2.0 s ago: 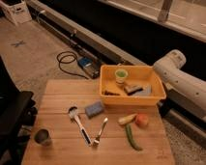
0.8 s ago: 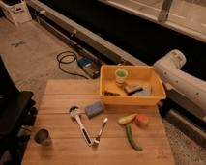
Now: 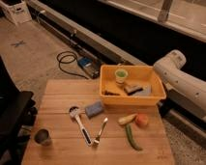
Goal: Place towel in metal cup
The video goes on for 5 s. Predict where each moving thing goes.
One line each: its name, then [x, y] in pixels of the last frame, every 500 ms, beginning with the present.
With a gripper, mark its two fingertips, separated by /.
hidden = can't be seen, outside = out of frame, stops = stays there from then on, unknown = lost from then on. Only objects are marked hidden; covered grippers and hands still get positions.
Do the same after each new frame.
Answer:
robot's right gripper: [169, 89]/[158, 71] [168, 88]/[158, 69] [163, 81]/[153, 63] [153, 88]/[142, 72] [152, 91]/[142, 75] [154, 91]/[145, 75] [156, 94]/[150, 79] [154, 100]/[148, 85] [151, 103]/[144, 91] [148, 100]/[145, 95] [147, 97]/[147, 97]

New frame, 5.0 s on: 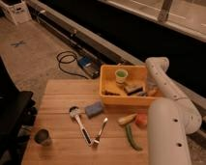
grey-blue towel: [142, 93] [141, 90] [139, 87] [127, 90] [120, 95] [116, 97] [100, 105] [86, 111] [83, 114] [74, 117] [51, 128]
robot's right gripper: [147, 97]/[147, 97] [148, 92]/[147, 91] [146, 83]/[146, 82] [133, 86]/[133, 85] [126, 90]/[125, 89] [123, 91]/[122, 90] [104, 97]/[102, 96] [84, 106]/[83, 106] [84, 106]/[83, 106] [75, 109]/[74, 109] [50, 119]/[48, 119]

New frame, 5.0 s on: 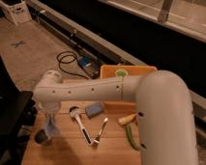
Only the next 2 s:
grey-blue towel: [51, 128] [39, 143] [42, 142] [43, 140] [38, 140]
robot's right gripper: [50, 119]/[48, 119] [35, 133]/[30, 134] [48, 132]/[27, 134] [51, 130]/[30, 131] [52, 129]/[31, 130]

